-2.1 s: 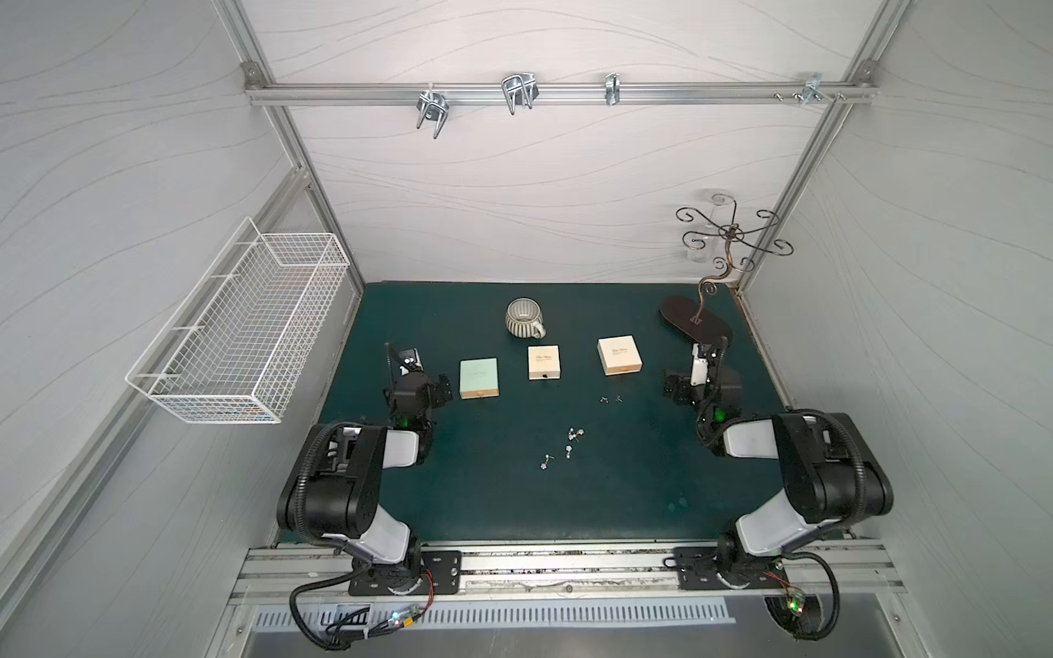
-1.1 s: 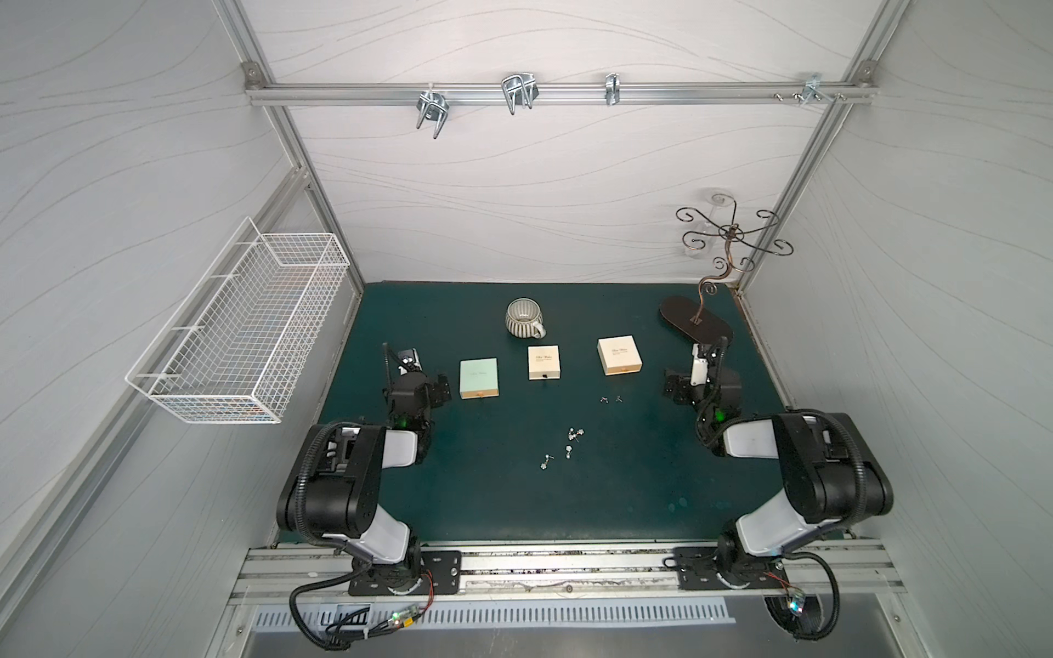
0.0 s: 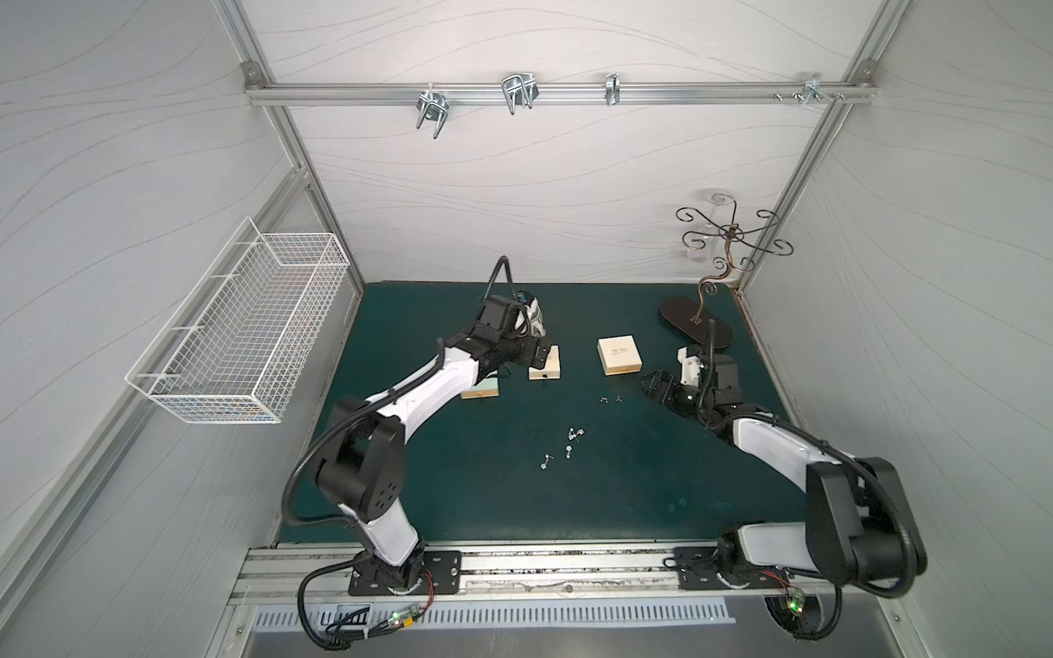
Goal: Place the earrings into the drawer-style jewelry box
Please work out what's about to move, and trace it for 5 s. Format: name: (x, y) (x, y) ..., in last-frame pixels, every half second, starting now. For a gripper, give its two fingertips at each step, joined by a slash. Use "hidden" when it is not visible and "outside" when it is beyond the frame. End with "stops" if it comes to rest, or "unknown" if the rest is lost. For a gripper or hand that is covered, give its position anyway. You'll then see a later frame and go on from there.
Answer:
left gripper: (551, 347)/(545, 365) (610, 334)/(601, 352) (620, 343)/(608, 362) stops
right gripper: (642, 390)/(650, 375) (630, 378)/(638, 367) (631, 375)/(641, 363) (627, 374)/(635, 364) (624, 375)/(631, 367) (623, 374)/(627, 369) (623, 375)/(626, 371) (625, 377)/(628, 373) (626, 383)/(629, 379) (626, 388)/(629, 384) (625, 392)/(629, 389)

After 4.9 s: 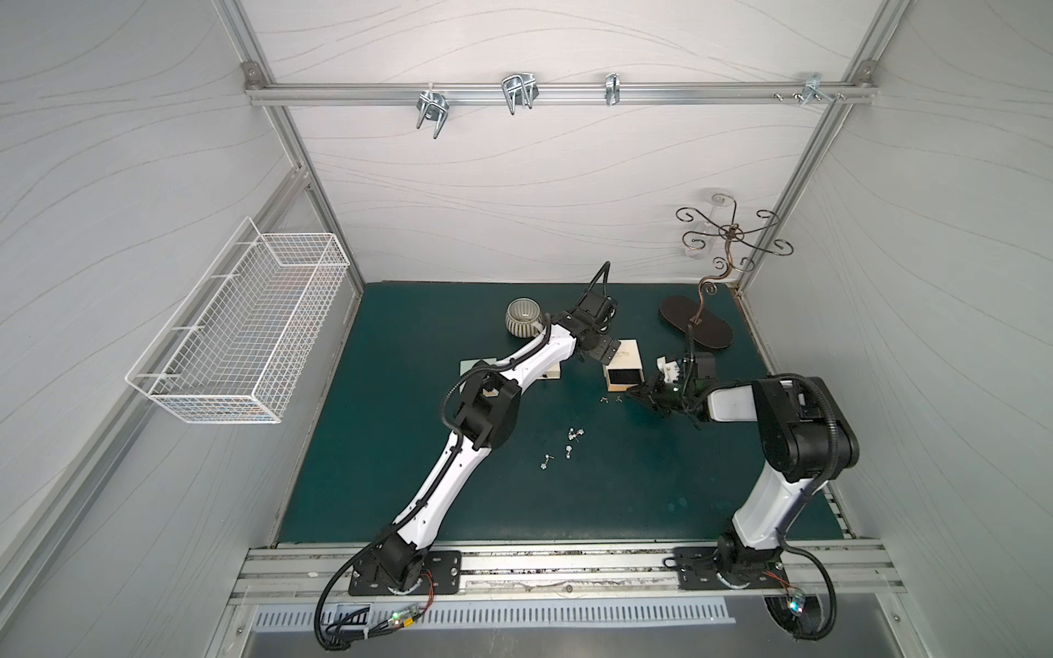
left gripper: (620, 345)/(607, 365) (620, 345)/(607, 365) (619, 345)/(605, 365) (615, 332)/(602, 352) (576, 372)/(564, 395) (556, 415)/(543, 438) (558, 436)/(541, 459) stops

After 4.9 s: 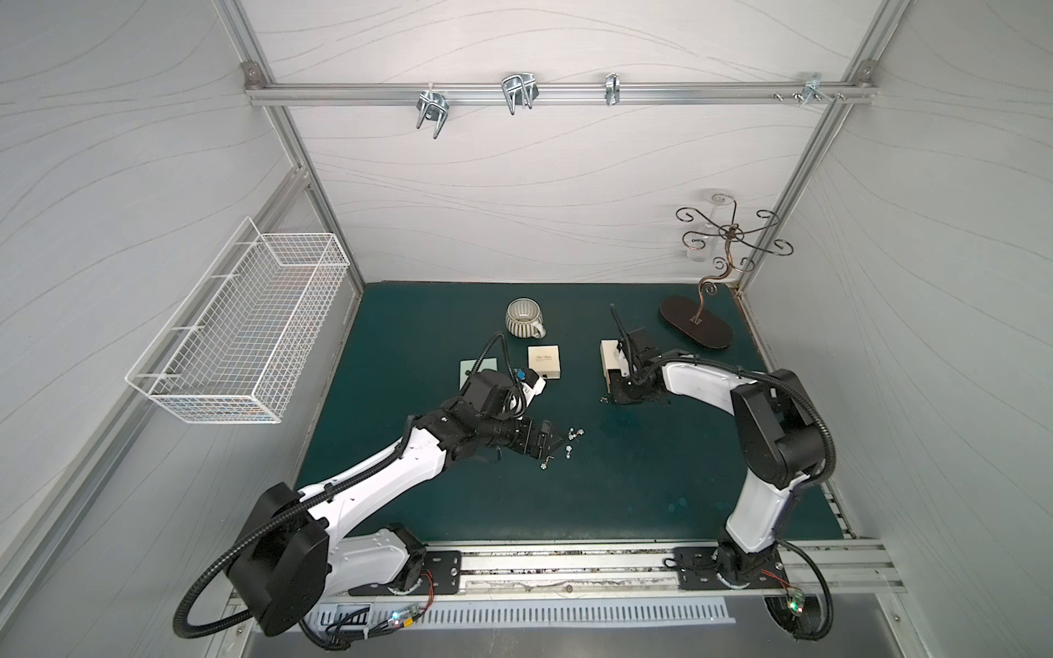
right gripper: (615, 400)/(617, 396) (617, 400)/(619, 396) (617, 385)/(619, 382) (616, 382)/(617, 378) (615, 382)/(617, 378) (615, 383)/(617, 377) (610, 382)/(610, 373) (612, 395)/(608, 387) (609, 401)/(605, 393) stops

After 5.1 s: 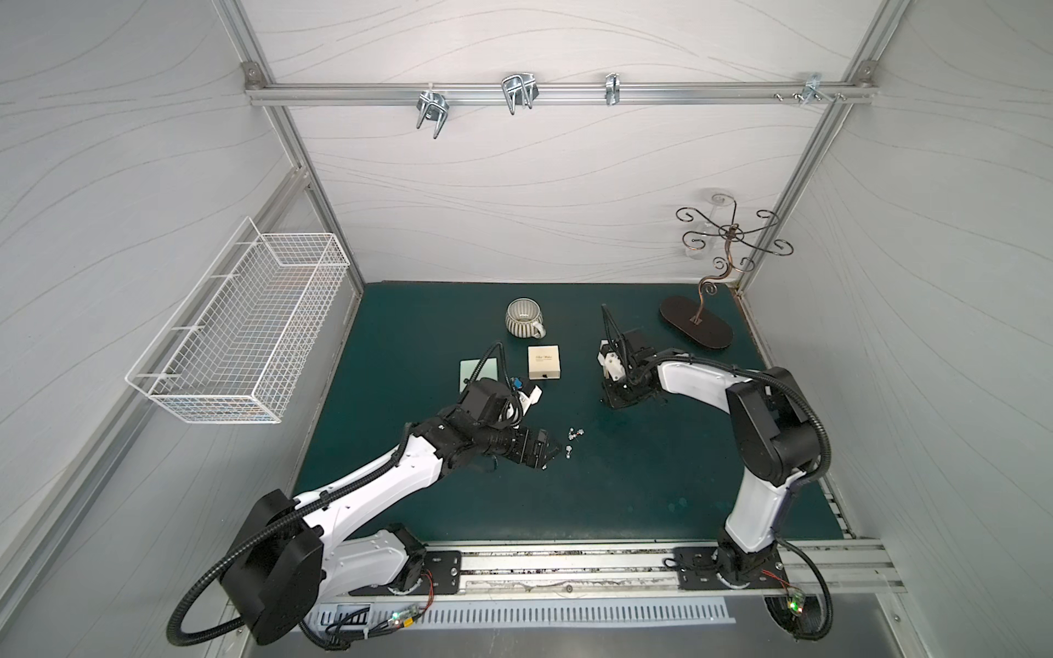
small silver earring: (604, 400) (604, 400) (604, 400) hidden hidden hidden hidden hidden hidden hidden (630, 380)
left gripper: (558, 449)/(546, 466) (558, 449)/(546, 466) (558, 449)/(546, 466) (558, 449)/(546, 466) (558, 449)/(546, 466) (559, 449)/(547, 466) (559, 449)/(548, 466) (559, 449)/(548, 466) (564, 436)/(554, 453) (581, 395)/(573, 412) (605, 341)/(600, 355)
right gripper: (607, 403)/(602, 396) (605, 403)/(602, 398) (604, 400)/(602, 397) (603, 396)/(601, 392) (610, 387)/(609, 383) (626, 380)/(625, 377) (630, 381)/(628, 377) (629, 382)/(626, 377) (630, 380)/(627, 373) (635, 385)/(632, 378) (642, 407)/(641, 397)

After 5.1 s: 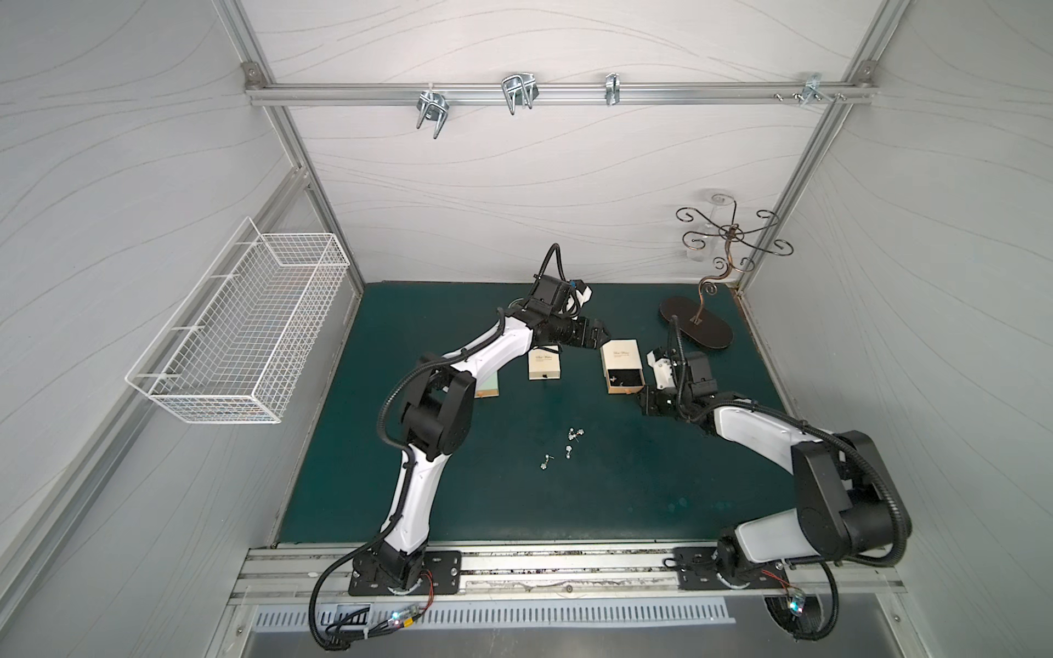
left gripper: (609, 334)/(604, 347) (616, 327)/(612, 341) (623, 321)/(620, 335) stops
right gripper: (643, 410)/(642, 400) (643, 411)/(642, 401) (643, 412)/(642, 402) (640, 413)/(638, 403) (636, 408)/(635, 398) (632, 403)/(631, 394) (627, 398)/(626, 389) (622, 393)/(621, 385) stops

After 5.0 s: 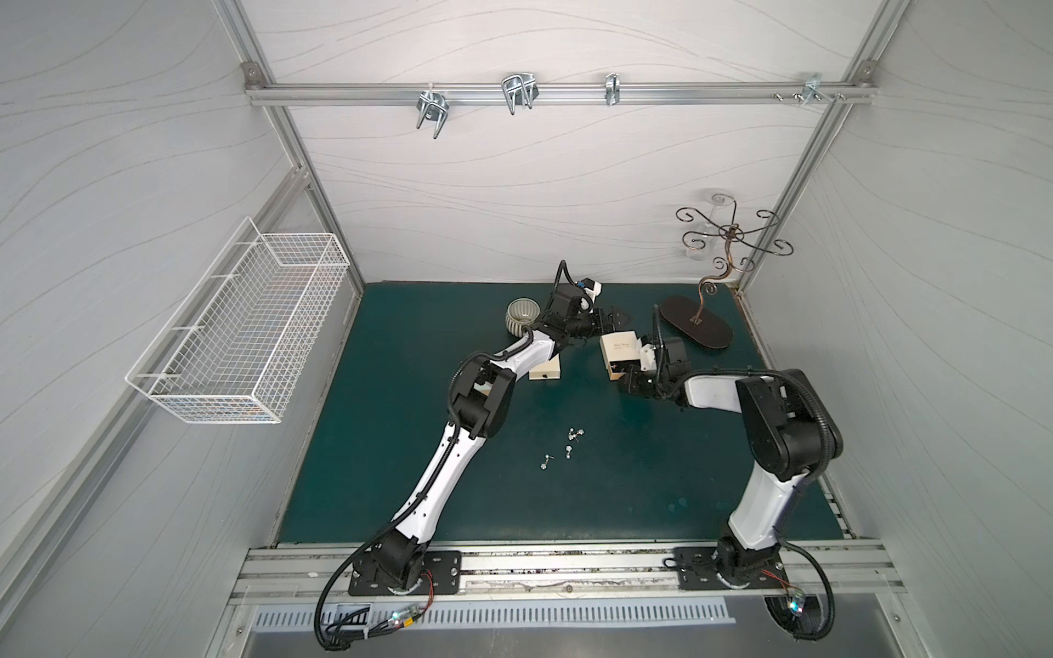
left gripper: (629, 317)/(625, 331) (630, 317)/(627, 331) (630, 317)/(627, 331) (632, 317)/(629, 331) (632, 317)/(629, 331) (621, 314)/(618, 328) (600, 310)/(597, 324) (554, 346)/(548, 362) (549, 348)/(541, 364) stops
right gripper: (620, 388)/(619, 380) (620, 388)/(619, 380) (617, 382)/(617, 373) (615, 378)/(615, 370) (614, 378)/(614, 370) (623, 375)/(621, 367) (613, 380)/(613, 370) (581, 372)/(581, 362) (564, 377)/(565, 367) (547, 383)/(551, 373) (541, 382)/(546, 372)

